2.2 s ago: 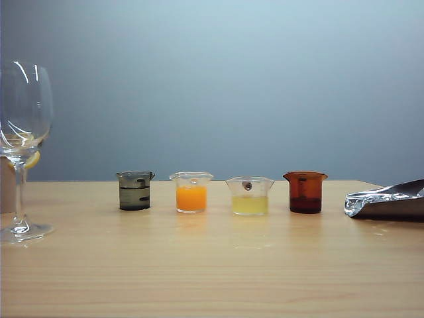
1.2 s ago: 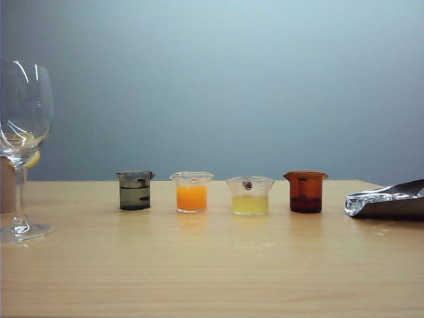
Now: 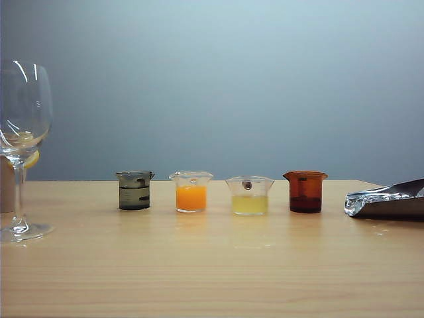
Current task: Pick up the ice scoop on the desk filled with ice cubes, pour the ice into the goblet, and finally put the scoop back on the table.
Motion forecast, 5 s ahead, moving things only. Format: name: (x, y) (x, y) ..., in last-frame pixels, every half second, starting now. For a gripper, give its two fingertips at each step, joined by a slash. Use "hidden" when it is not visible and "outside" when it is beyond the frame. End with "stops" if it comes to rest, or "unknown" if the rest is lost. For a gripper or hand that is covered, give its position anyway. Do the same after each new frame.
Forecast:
single clear ice cube: (360, 203) (360, 203) (360, 203) (360, 203) (360, 203) (360, 203) (360, 203) (360, 203) (356, 204) (352, 203) (341, 205)

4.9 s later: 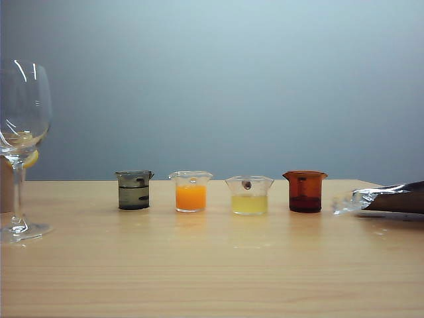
metal ice scoop: (407, 199) (406, 187) (402, 165) (403, 148) (402, 127) (394, 96) (374, 53) (324, 23) (263, 15) (217, 14) (184, 10)
single clear ice cube: (348, 203) (331, 207) stops
robot's right gripper: outside outside outside outside outside outside (423, 44)/(422, 50) (358, 34)/(358, 40) (299, 27)/(300, 32) (263, 25)/(264, 31) (232, 20)/(233, 26)

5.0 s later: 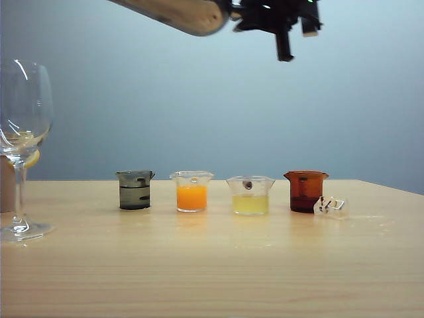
metal ice scoop: (185, 10) (140, 12) (116, 22) (103, 27) (99, 40) (99, 46) (103, 49) (106, 50) (107, 50) stops
pile of clear ice cubes: hidden hidden hidden hidden hidden (49, 57) (32, 72) (28, 85) (29, 94) (30, 108) (30, 110)
robot's right gripper: (233, 22)/(234, 27) (187, 27)/(187, 32) (176, 32)/(177, 38) (166, 34)/(168, 39) (162, 40)/(164, 45) (160, 45)/(162, 50) (164, 46)/(166, 51) (165, 45)/(167, 50) (168, 46)/(170, 51) stops

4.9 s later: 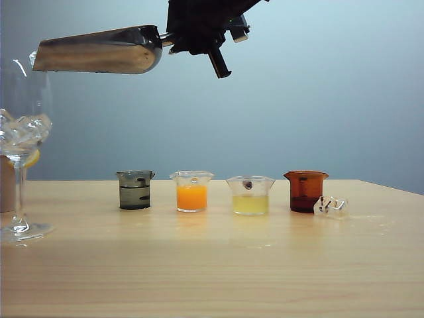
metal ice scoop: (110, 50) (110, 50) (111, 47) (112, 44) (112, 44) (120, 39) (131, 33) (213, 49) (294, 73) (359, 118) (381, 154)
pile of clear ice cubes: (30, 110) (30, 110) (28, 109) (22, 112) stops
robot's right gripper: (168, 46)/(171, 51) (168, 45)/(170, 50) (168, 45)/(170, 50) (168, 36)/(170, 41) (168, 36)/(170, 41) (169, 36)/(171, 41) (184, 33)/(185, 38) (256, 44)/(257, 49) (331, 61)/(333, 66) (408, 105)/(410, 109) outside

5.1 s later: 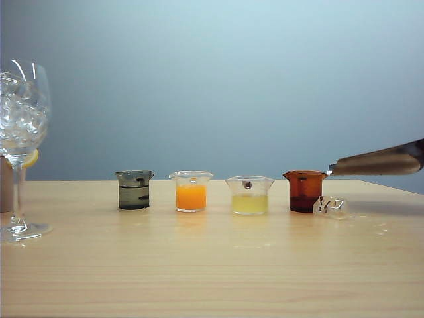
metal ice scoop: (384, 161) (386, 183) (390, 189) stops

